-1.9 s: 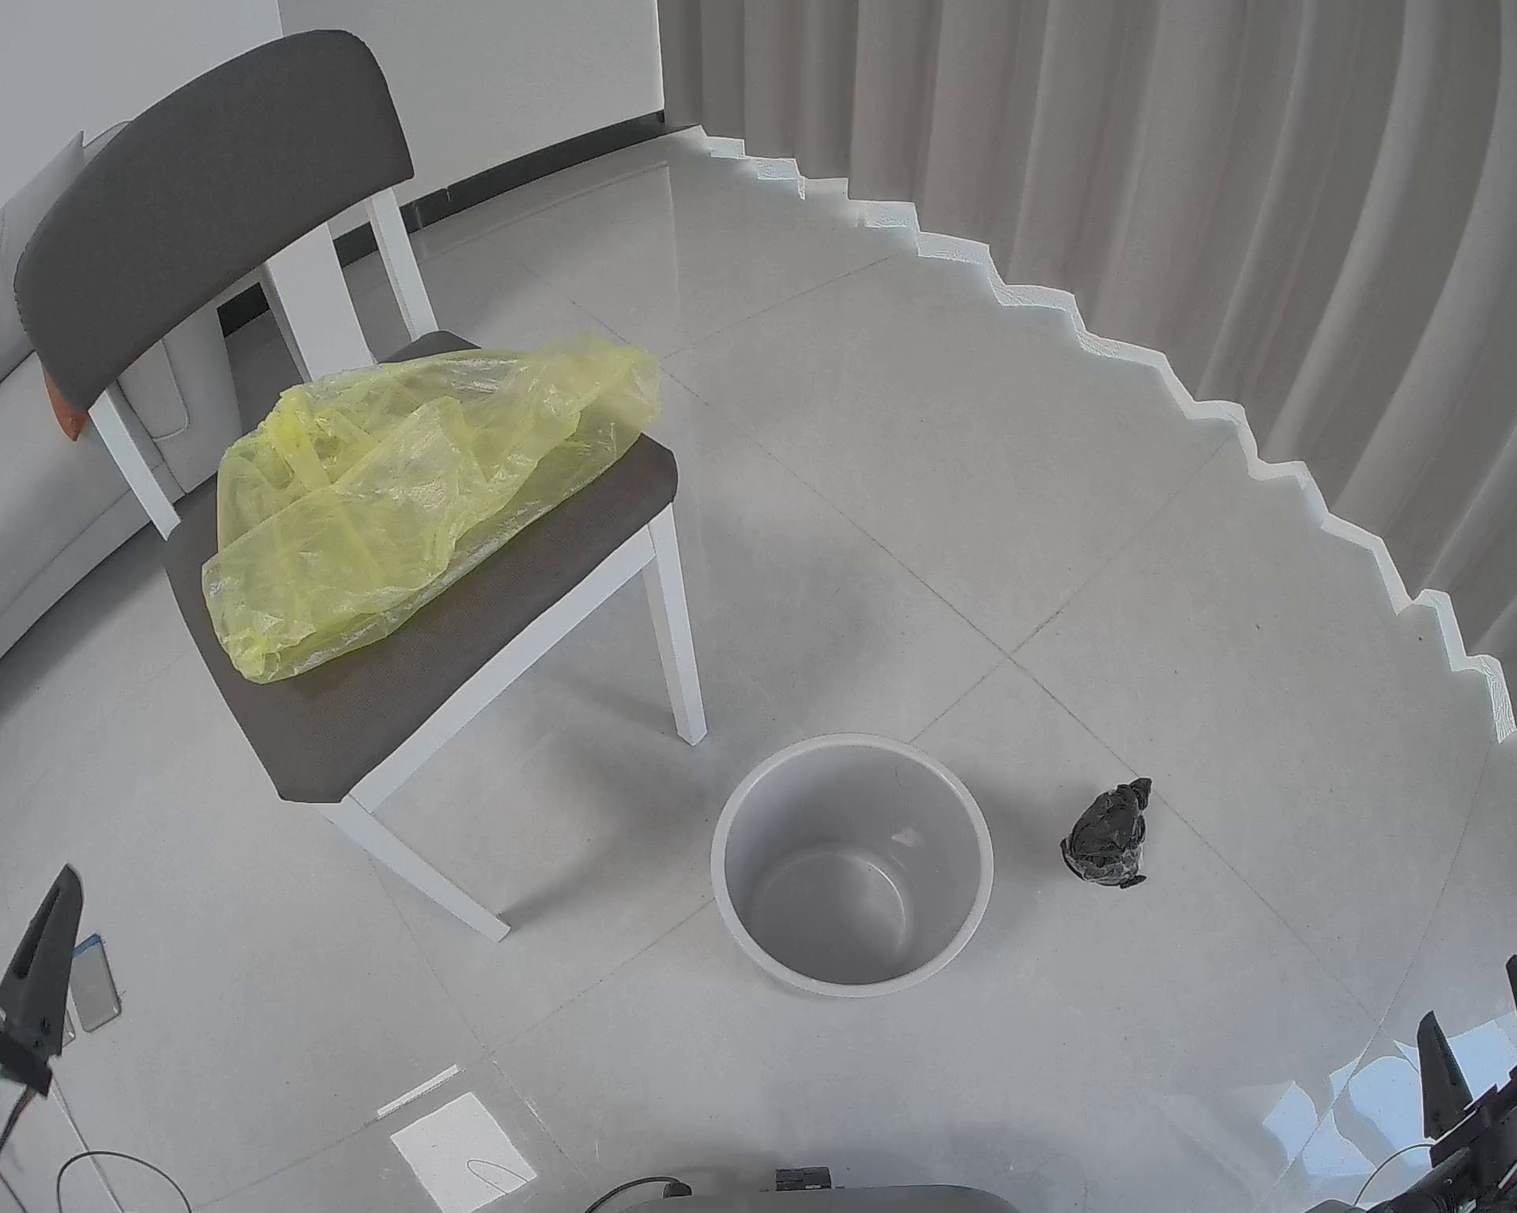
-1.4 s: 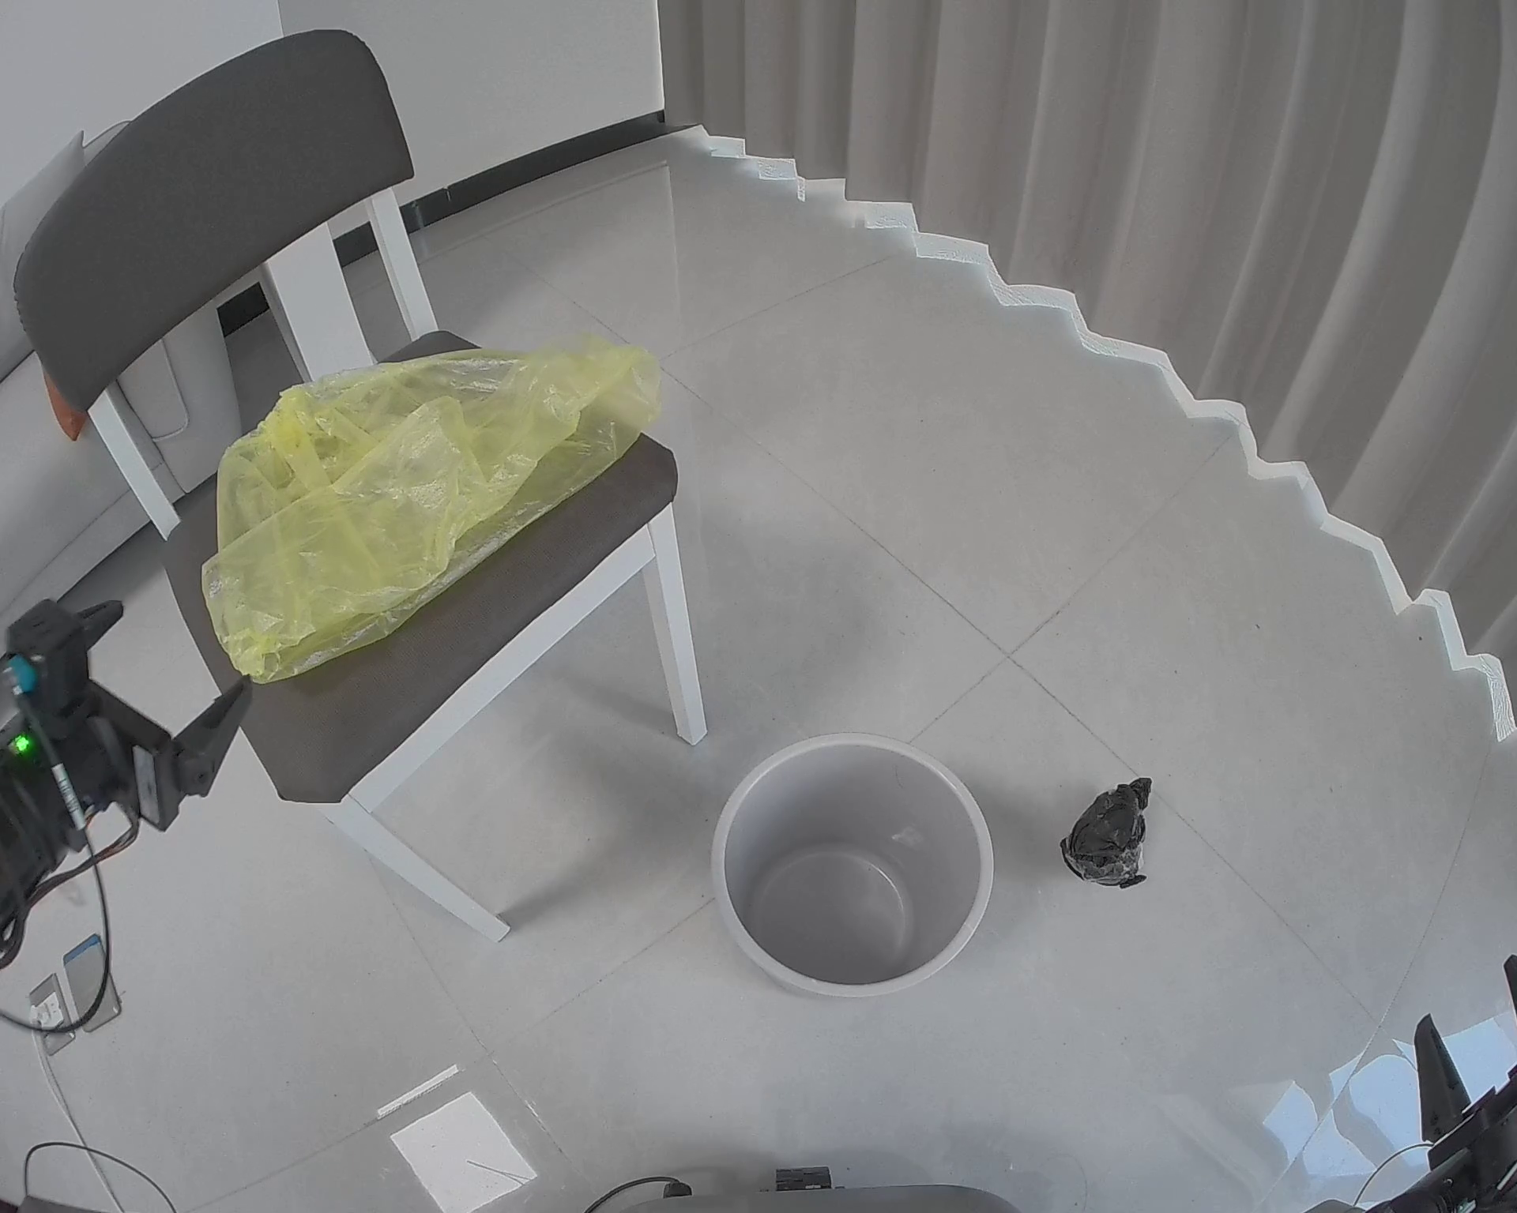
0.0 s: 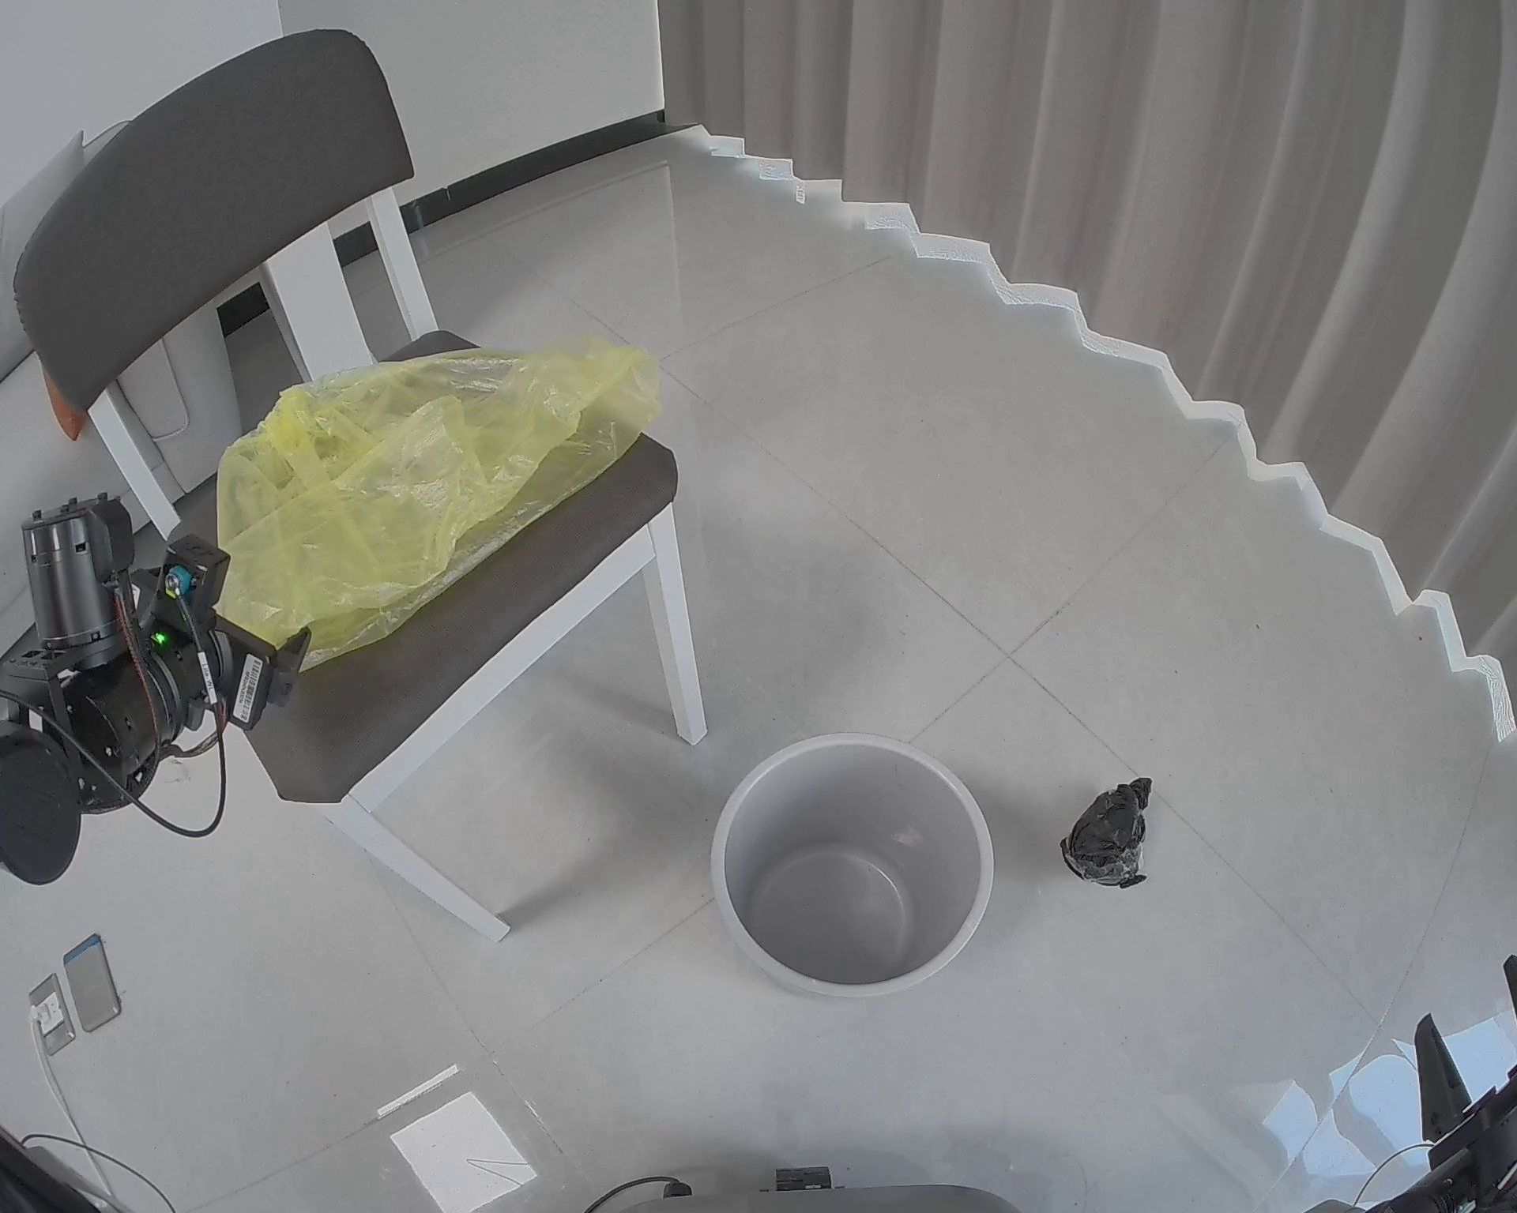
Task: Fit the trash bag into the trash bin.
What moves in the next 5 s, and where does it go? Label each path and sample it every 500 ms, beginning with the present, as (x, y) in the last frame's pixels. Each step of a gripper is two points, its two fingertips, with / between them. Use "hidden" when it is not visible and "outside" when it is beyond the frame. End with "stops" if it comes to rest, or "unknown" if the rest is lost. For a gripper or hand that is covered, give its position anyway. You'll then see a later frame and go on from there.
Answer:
yellow plastic trash bag: (408, 493) (412, 490) (427, 480) (441, 469) (544, 414) (720, 482) (787, 565) (775, 599) (776, 614) (766, 588) (763, 543)
robot's left gripper: (195, 580)/(304, 644) (203, 576)/(313, 634) (250, 598)/(260, 603) (301, 467)/(307, 470) (426, 329)/(432, 336) (490, 298)/(496, 312) (542, 327)/(547, 343) (548, 235)/(554, 250) (556, 180)/(561, 194) (564, 161)/(570, 174) (574, 132)/(580, 145)
robot's right gripper: (1432, 1015)/(1510, 961) (1432, 1014)/(1510, 961) (1434, 1012)/(1512, 960) outside outside (1416, 523)/(1484, 505) (1341, 549)/(1409, 533) (1238, 740)/(1310, 690) (1221, 862)/(1291, 783) (1218, 948)/(1282, 834) (1197, 948)/(1263, 833)

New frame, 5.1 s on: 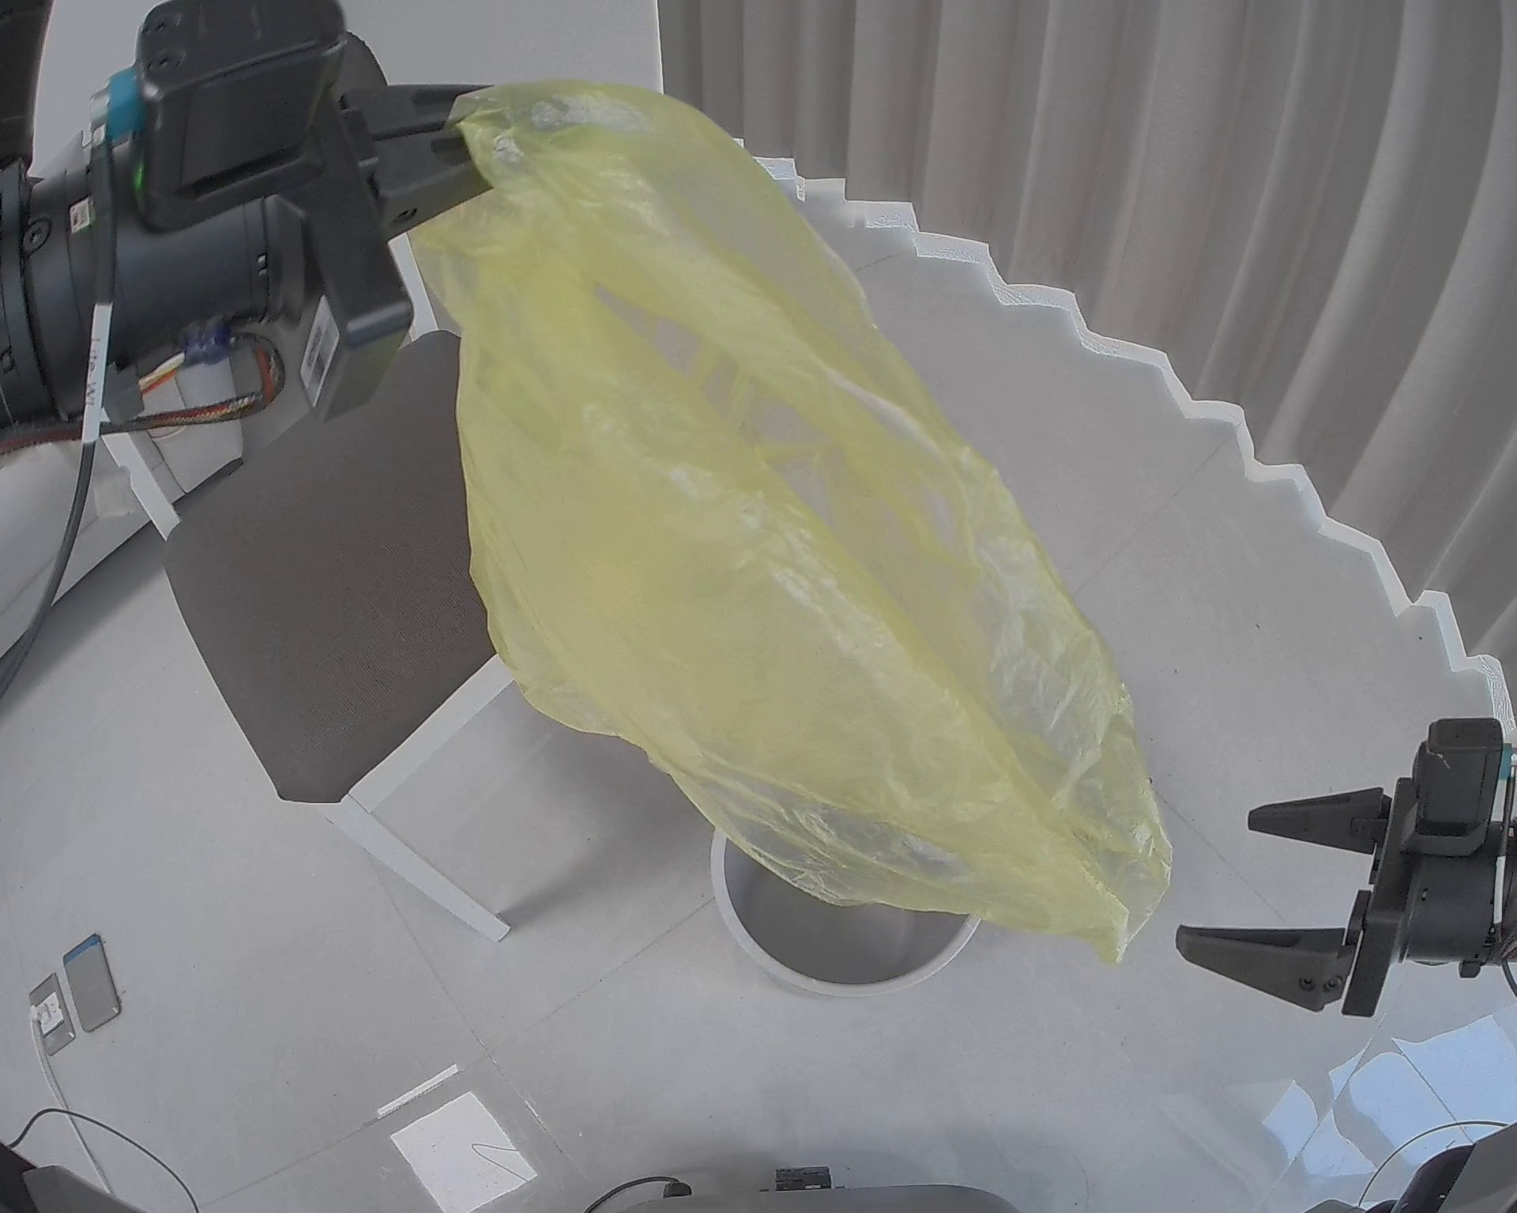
yellow plastic trash bag: (763, 533) (751, 521) (758, 526) (767, 522) (796, 529) (823, 609) (853, 708) (884, 808) (887, 863) (872, 888) (858, 869)
robot's left gripper: (575, 126)/(581, 138) (576, 108)/(582, 121) (578, 104)/(584, 116) (579, 107)/(585, 119) (575, 141)/(583, 151) (578, 390)/(585, 396) (626, 609)/(634, 613) (707, 735)/(714, 737) (698, 772)/(704, 774) (683, 811)/(689, 813) (672, 780)/(678, 782)
robot's right gripper: (1187, 930)/(1255, 820) (1142, 869)/(1221, 784) (1091, 886)/(1173, 792) (1040, 872)/(1129, 783) (1101, 815)/(1106, 811) (1144, 767)/(1149, 763) (1152, 791)/(1157, 788) (1108, 799)/(1113, 797) (1073, 820)/(1077, 818) (1066, 880)/(1069, 878) (1048, 863)/(1052, 862)

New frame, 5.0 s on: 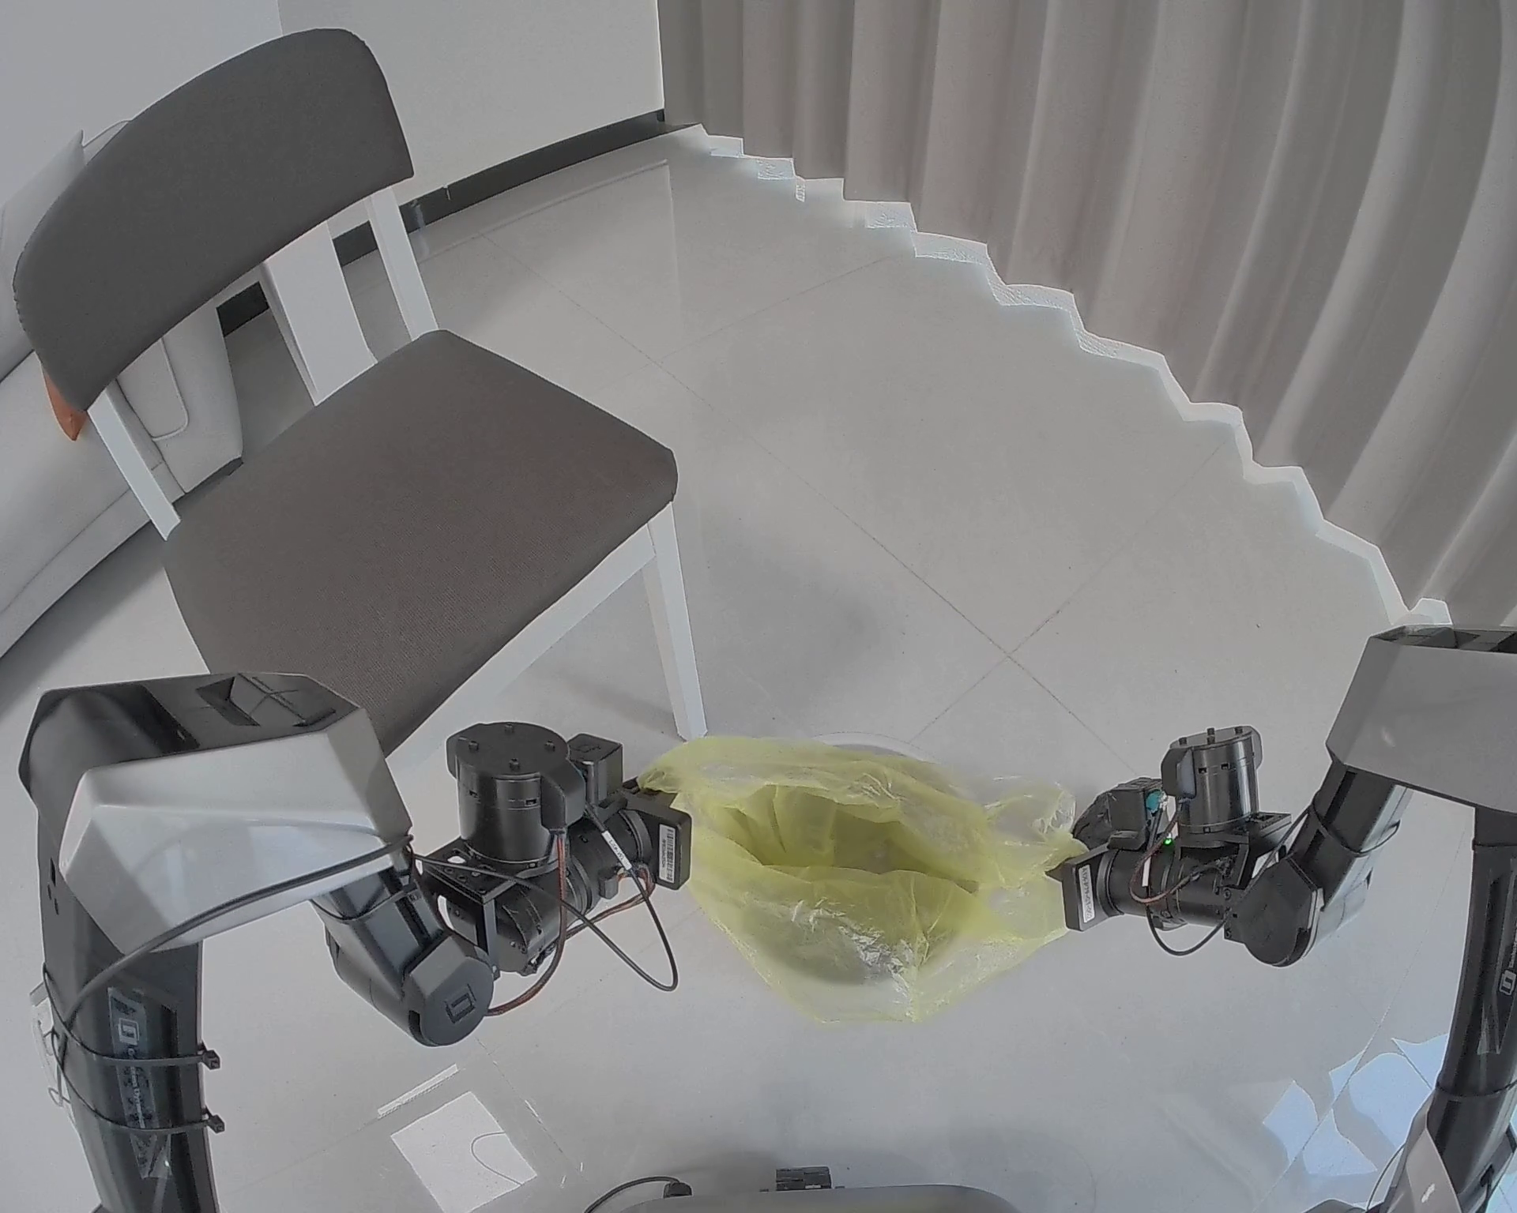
yellow plastic trash bag: (858, 869) (853, 874) (856, 872) (849, 869) (847, 869) (845, 869) (845, 868) (848, 858) (851, 849) stops
robot's left gripper: (672, 780)/(678, 782) (671, 791)/(677, 793) (670, 785)/(675, 786) (635, 770)/(717, 792) (594, 767)/(704, 794) (567, 740)/(683, 767) (554, 725)/(670, 745) (536, 734)/(653, 751) (524, 741)/(640, 755) (520, 748)/(635, 760) (523, 763)/(637, 773)
robot's right gripper: (1048, 863)/(1052, 862) (1037, 867)/(1077, 851) (1069, 829)/(1153, 796) (997, 826)/(1090, 773) (913, 875)/(1007, 800) (870, 837)/(959, 762) (887, 810)/(891, 806) (888, 714)/(892, 709) (893, 673)/(896, 668) (880, 673)/(883, 669) (870, 712)/(873, 708)

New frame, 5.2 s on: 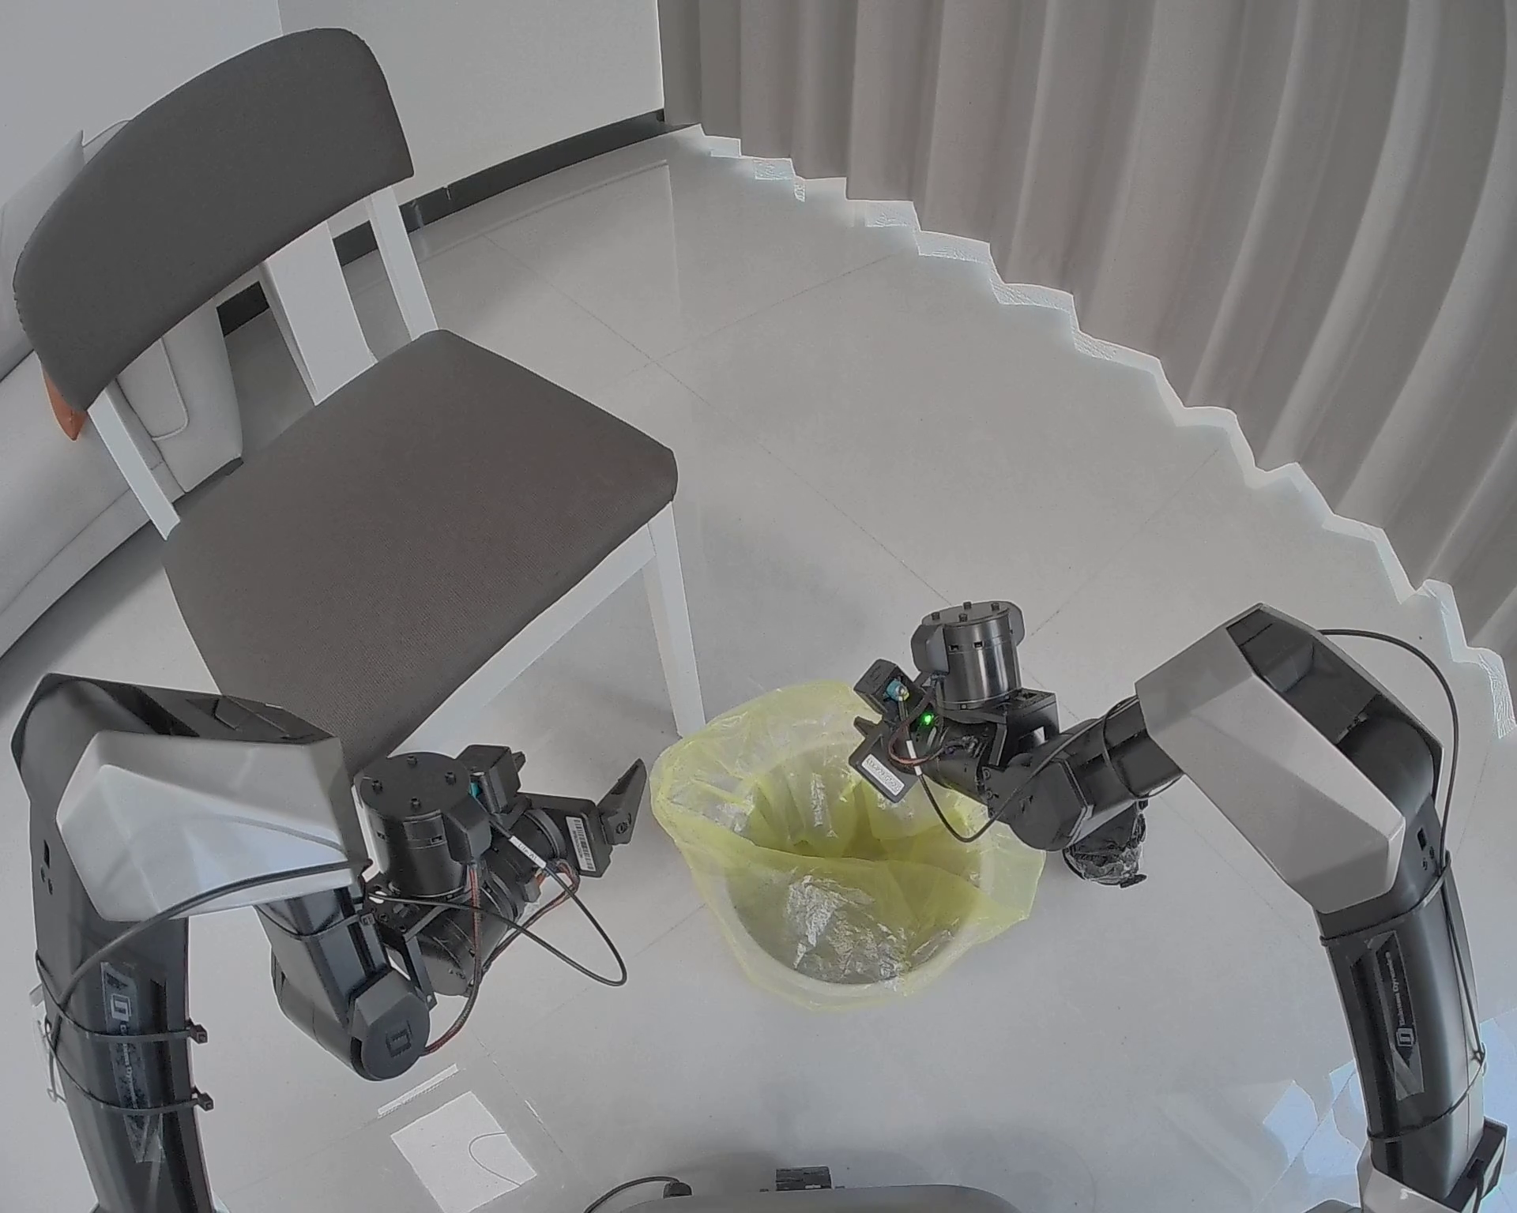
robot's left gripper: (527, 763)/(640, 774) (549, 764)/(661, 779) (603, 775)/(707, 793) (565, 758)/(665, 768) (604, 791)/(703, 804) (580, 796)/(683, 809) (578, 786)/(683, 800) (571, 790)/(677, 804) (566, 794)/(669, 807) (566, 818)/(664, 832) (568, 856)/(664, 879)
robot's right gripper: (861, 718)/(880, 696) (874, 706)/(965, 633) (1057, 683)/(1154, 626) (1098, 699)/(1193, 643) (1079, 747)/(1173, 701) (1020, 814)/(1107, 790) (987, 792)/(1071, 772) (1005, 791)/(1025, 787) (1015, 792)/(1018, 791) (1003, 826)/(1007, 825) (1027, 849)/(1031, 848)

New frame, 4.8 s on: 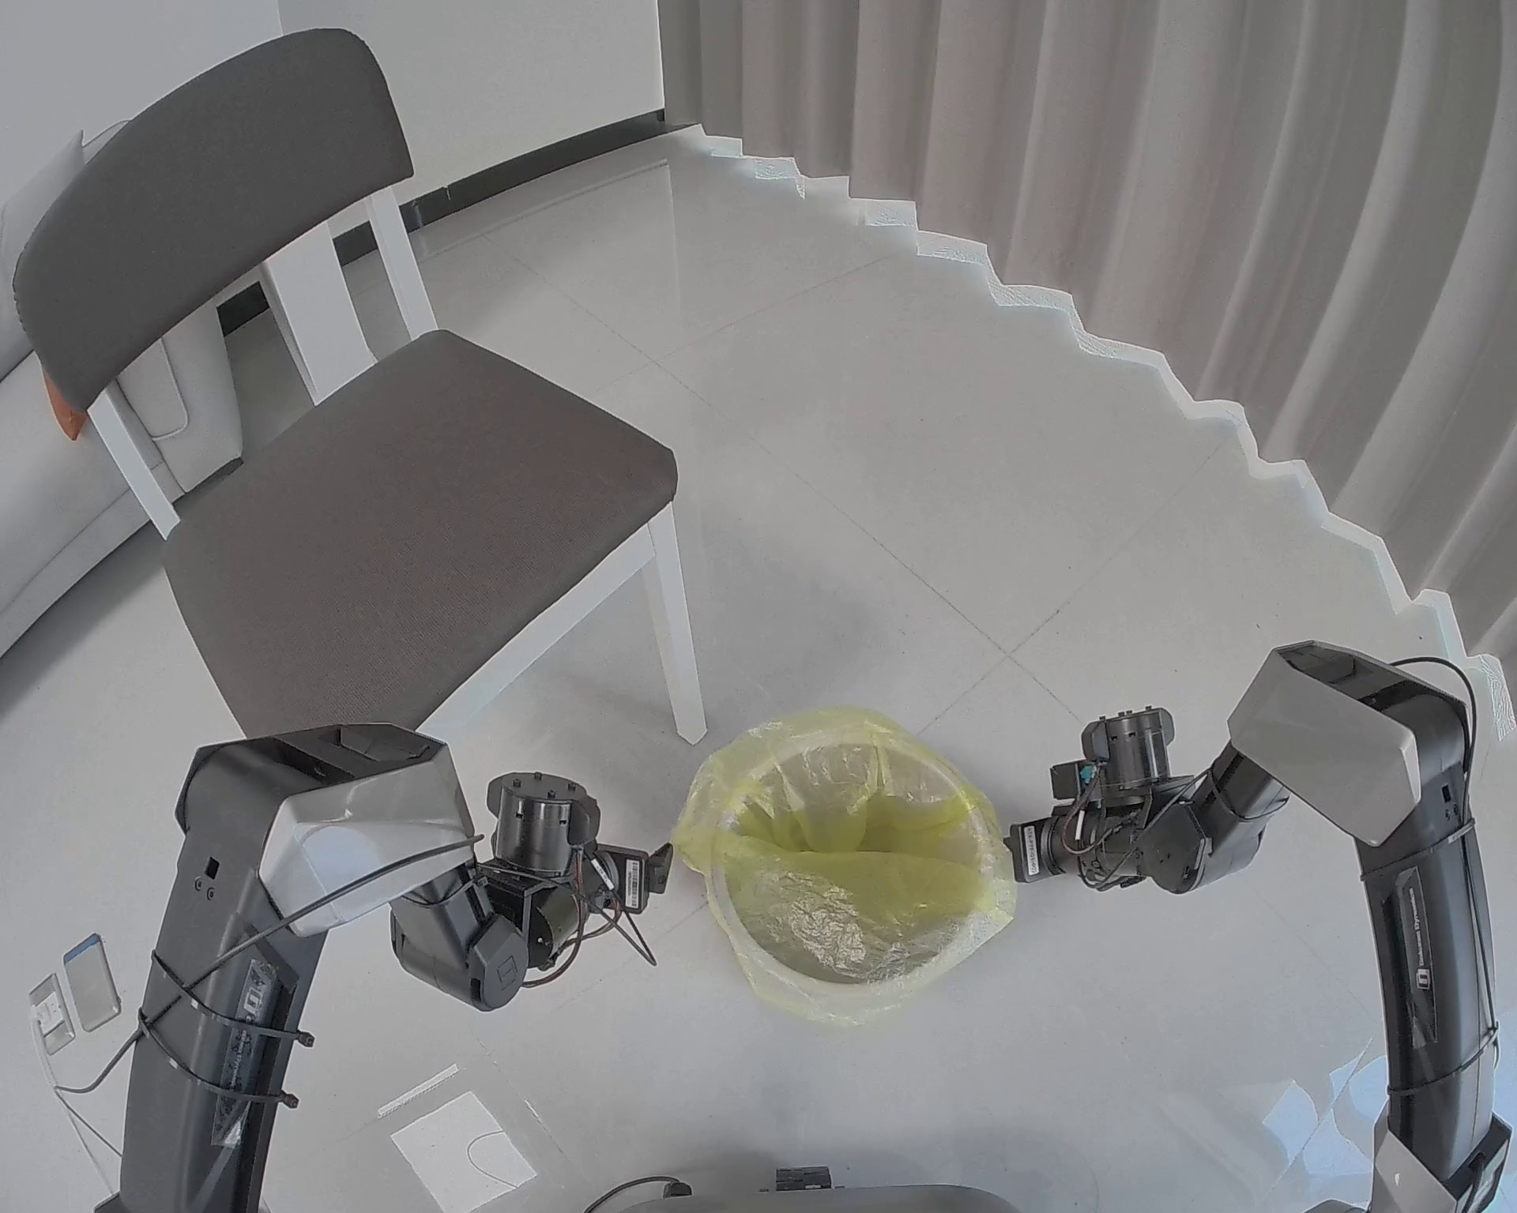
robot's left gripper: (571, 836)/(668, 854) (557, 847)/(654, 871) (568, 803)/(668, 824) (630, 807)/(728, 829) (675, 828)/(680, 829) (636, 819)/(641, 820) (658, 817)/(663, 818) (642, 809)/(648, 811) (628, 815)/(633, 817) (628, 822)/(634, 823) (628, 831)/(634, 833)
robot's right gripper: (1008, 840)/(1011, 839) (1053, 849)/(1056, 848) (1096, 828)/(1099, 827) (1100, 843)/(1103, 842) (1098, 841)/(1102, 840) (1082, 845)/(1086, 843) (978, 847)/(982, 844) (874, 797)/(878, 796) (823, 818)/(828, 818) (849, 863)/(853, 862) (847, 949)/(851, 947)

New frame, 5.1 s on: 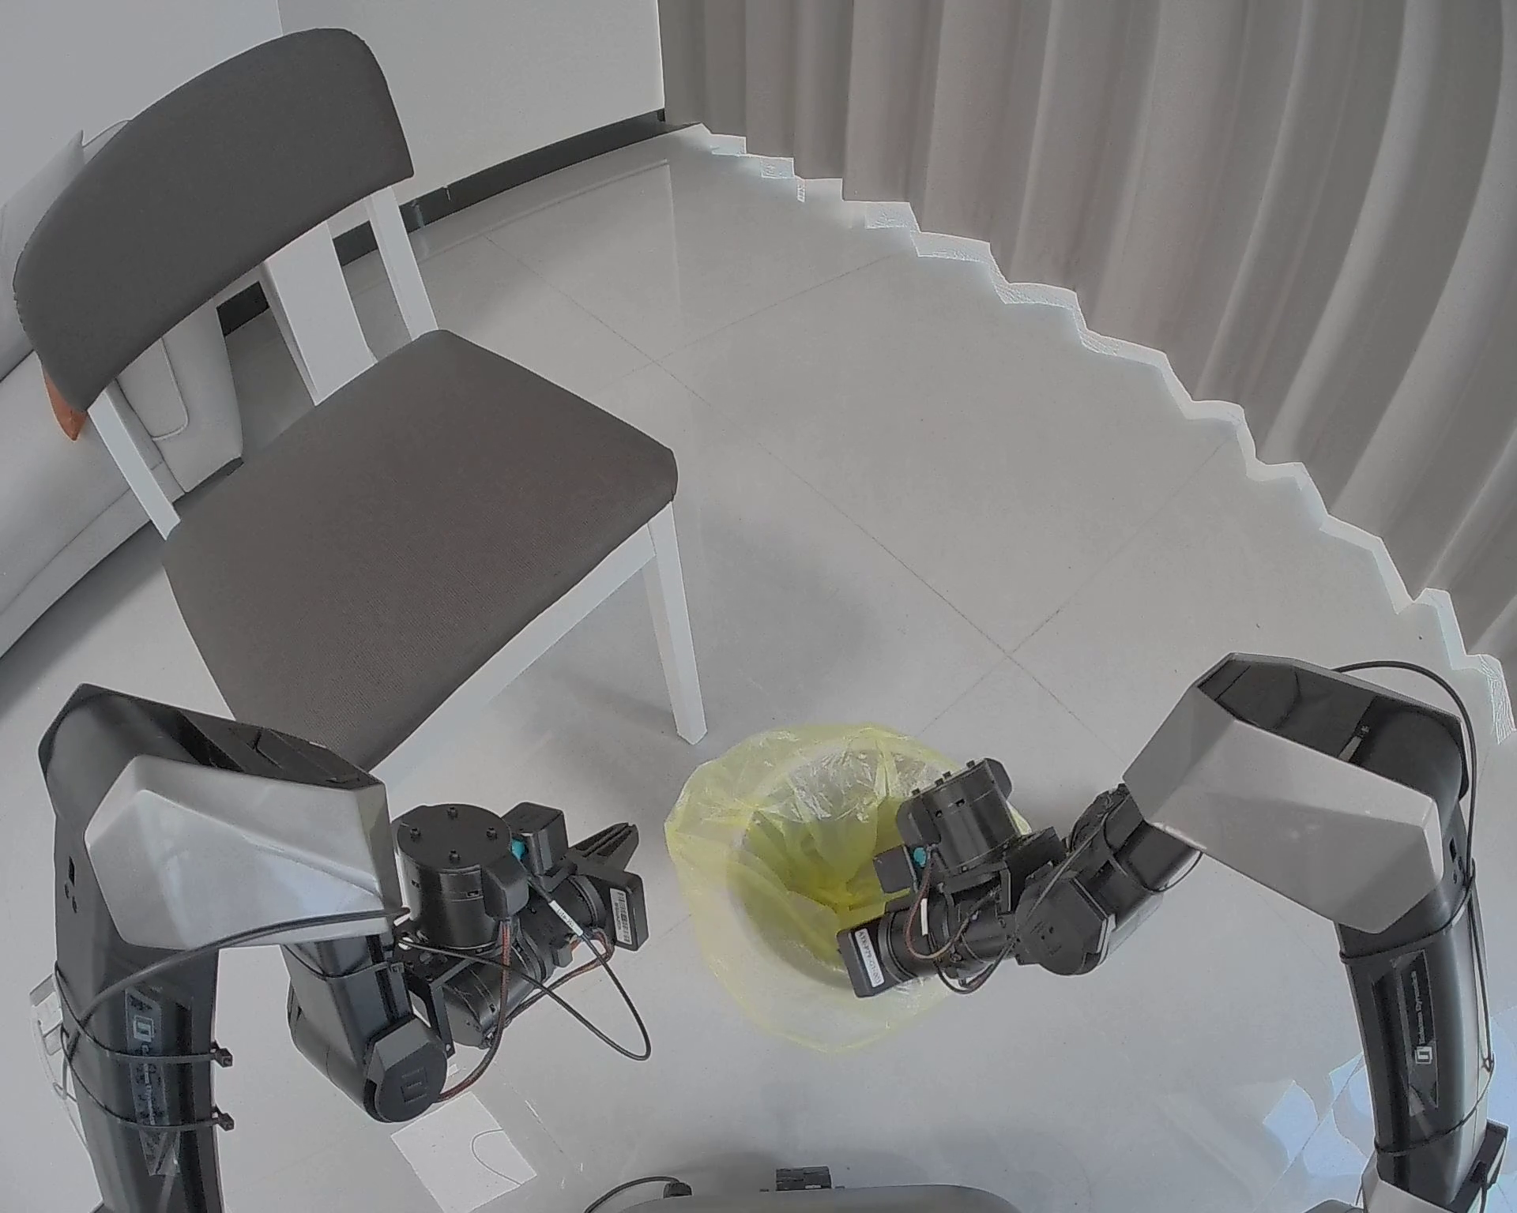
robot's left gripper: (630, 835)/(636, 837) (657, 872)/(662, 873) (744, 934)/(750, 936) (768, 945)/(773, 947) (764, 908)/(770, 910) (749, 799)/(755, 800) (736, 782)/(741, 782) (728, 785)/(733, 786) (713, 756)/(718, 756) (699, 733)/(704, 733) (707, 728)/(715, 728)
robot's right gripper: (836, 954)/(840, 952) (821, 963)/(825, 961) (904, 887)/(908, 886) (1031, 822)/(1036, 821) (1054, 808)/(1058, 808) (1052, 786)/(1056, 785) (1069, 801)/(1072, 801) (1074, 807)/(1077, 807) (1029, 848)/(1032, 848) (993, 864)/(997, 863) (1032, 859)/(1052, 856)

